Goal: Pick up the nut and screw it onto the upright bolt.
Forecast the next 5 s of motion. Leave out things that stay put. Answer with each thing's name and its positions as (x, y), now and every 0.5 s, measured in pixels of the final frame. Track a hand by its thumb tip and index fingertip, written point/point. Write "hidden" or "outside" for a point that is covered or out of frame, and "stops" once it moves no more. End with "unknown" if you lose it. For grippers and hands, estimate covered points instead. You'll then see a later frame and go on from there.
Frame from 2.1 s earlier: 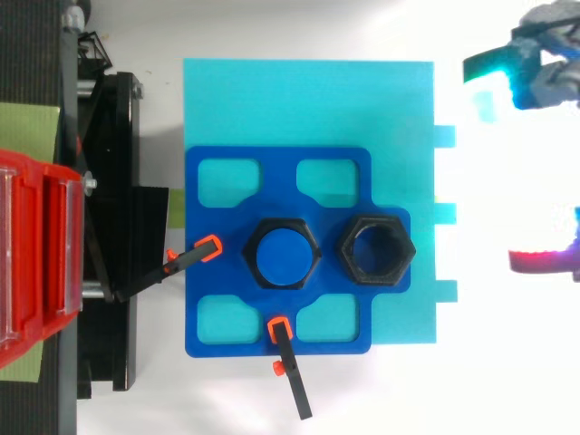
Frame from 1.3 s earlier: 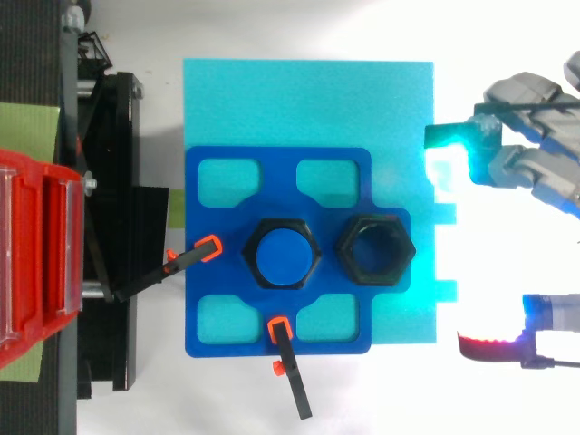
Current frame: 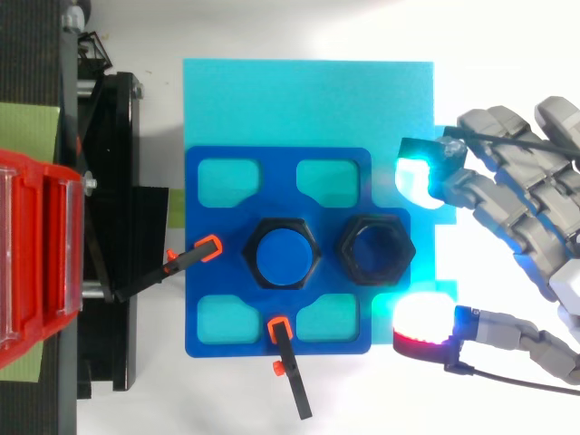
black hex nut: (376, 249) (376, 249) (376, 249) (376, 249) (376, 249) (376, 249) (375, 247) (376, 247) (379, 250) (397, 261) (405, 269)
five-fingered robot hand: (404, 314)/(410, 185) (396, 309)/(400, 182) (390, 311)/(391, 189) (384, 313)/(383, 197) (379, 313)/(376, 200) (378, 310)/(375, 196) (378, 302)/(377, 196) (380, 300)/(382, 201) (382, 305)/(388, 206) (405, 319)/(407, 212) (427, 336)/(412, 204)

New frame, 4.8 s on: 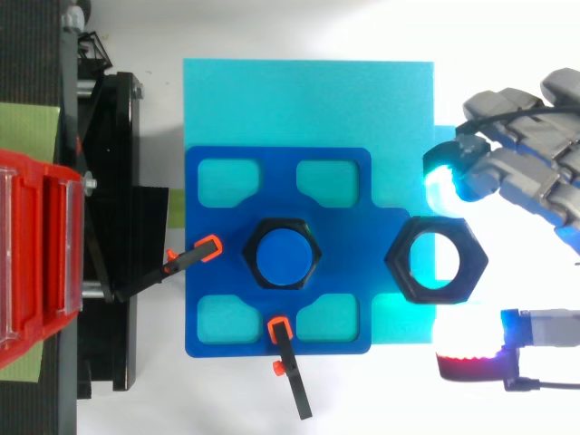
black hex nut: (436, 260) (358, 282) (312, 255) (284, 241) (286, 245) (288, 249) (288, 255) stops
five-fingered robot hand: (450, 324)/(446, 202) (391, 353)/(361, 208) (342, 321)/(313, 189) (313, 301)/(285, 180) (315, 302)/(287, 187) (316, 304)/(289, 194) (316, 309)/(287, 200) (314, 312)/(283, 204) stops

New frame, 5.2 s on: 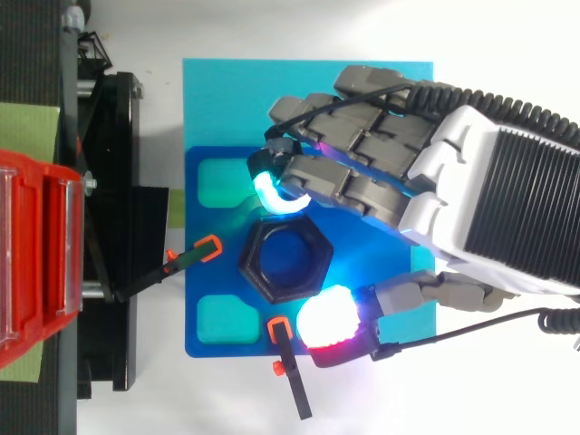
five-fingered robot hand: (315, 311)/(278, 204) (311, 334)/(241, 208) (304, 358)/(221, 216) (298, 378)/(203, 225) (299, 404)/(194, 258) (304, 392)/(209, 257) (310, 369)/(226, 241) (315, 340)/(246, 223) (320, 311)/(266, 205) (327, 306)/(254, 193) (334, 306)/(233, 183)

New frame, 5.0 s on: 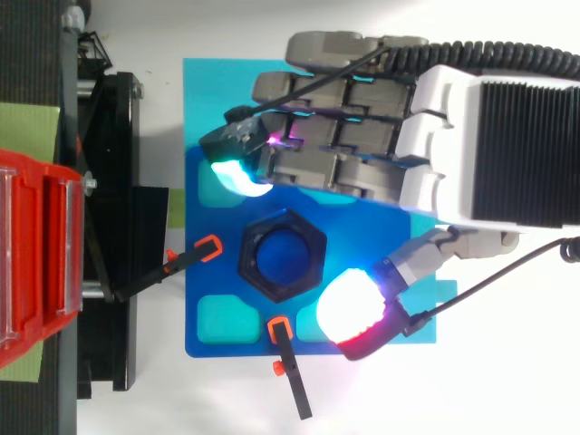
five-fingered robot hand: (334, 306)/(233, 183) (336, 364)/(192, 237) (306, 419)/(162, 303) (306, 400)/(202, 291) (310, 363)/(218, 265) (323, 313)/(243, 227) (327, 279)/(275, 197) (322, 315)/(177, 194) (298, 369)/(137, 252) (293, 378)/(155, 279) (304, 349)/(199, 264)

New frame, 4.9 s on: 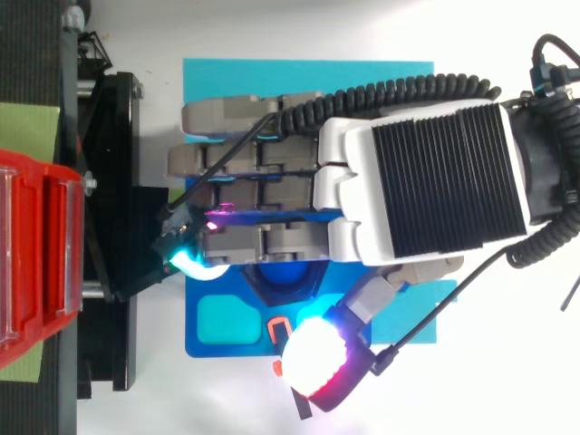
five-fingered robot hand: (304, 354)/(194, 268) (306, 329)/(218, 246) (308, 303)/(241, 223) (312, 285)/(250, 204) (320, 290)/(208, 200) (312, 333)/(153, 245) (310, 353)/(169, 270) (313, 355)/(189, 275) (314, 350)/(204, 270) (316, 338)/(221, 259) (316, 331)/(228, 254)

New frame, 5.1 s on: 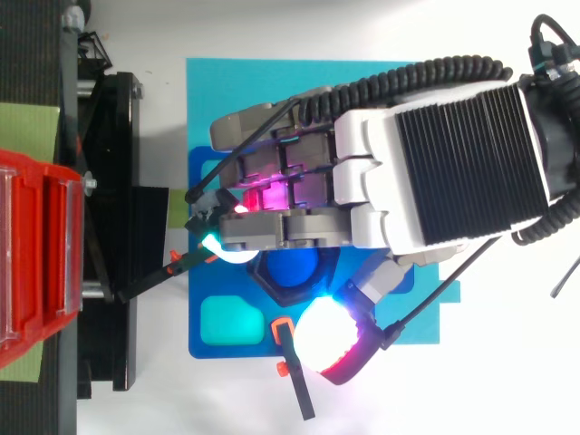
five-fingered robot hand: (315, 330)/(228, 253) (316, 325)/(229, 248) (328, 295)/(242, 217) (333, 308)/(214, 237) (338, 333)/(175, 271) (338, 377)/(174, 318) (342, 352)/(207, 288) (341, 337)/(220, 269) (341, 316)/(231, 245) (341, 308)/(240, 235) (340, 303)/(245, 230)

